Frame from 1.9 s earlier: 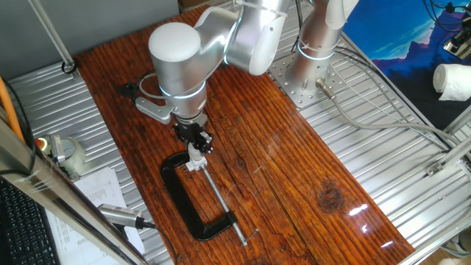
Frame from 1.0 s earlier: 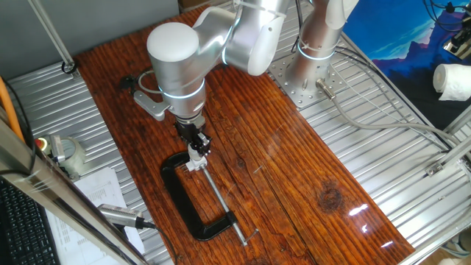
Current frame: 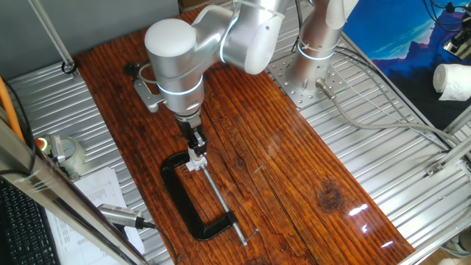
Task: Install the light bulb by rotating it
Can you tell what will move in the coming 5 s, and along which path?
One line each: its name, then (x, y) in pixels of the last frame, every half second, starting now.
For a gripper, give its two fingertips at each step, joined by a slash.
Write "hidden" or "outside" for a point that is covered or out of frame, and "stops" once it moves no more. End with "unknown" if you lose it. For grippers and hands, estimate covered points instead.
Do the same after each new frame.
gripper: (200, 154)/(192, 144) (199, 154)/(193, 143) (198, 154)/(194, 143) (197, 154)/(194, 143) (197, 155)/(194, 143) (197, 155)/(194, 143) (197, 156)/(193, 141) (197, 153)/(189, 133) (199, 154)/(183, 137) (204, 152)/(181, 144) (208, 151)/(181, 153)

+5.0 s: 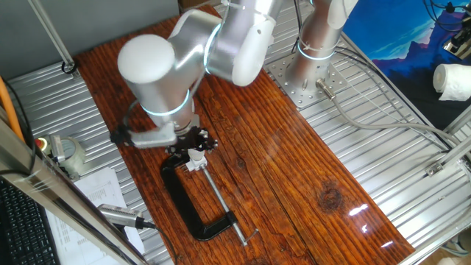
gripper: (208, 151)/(181, 153) (208, 147)/(183, 157) (209, 143)/(187, 157) (209, 139)/(189, 156) (209, 137)/(190, 155) (206, 140)/(193, 153) (205, 141)/(192, 154) (204, 142)/(191, 155) stops

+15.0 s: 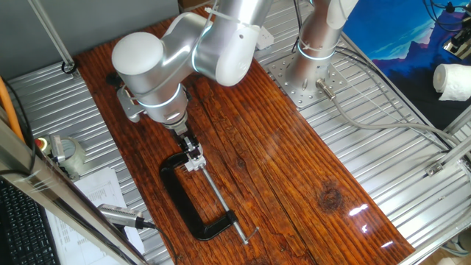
gripper: (196, 155)/(190, 144) (195, 155)/(190, 144) (194, 155)/(191, 143) (194, 155)/(191, 143) (194, 155)/(191, 143) (194, 155)/(190, 143) (194, 155)/(188, 140) (196, 157)/(186, 137) (201, 158)/(181, 138) (206, 156)/(179, 143) (209, 152)/(178, 148)

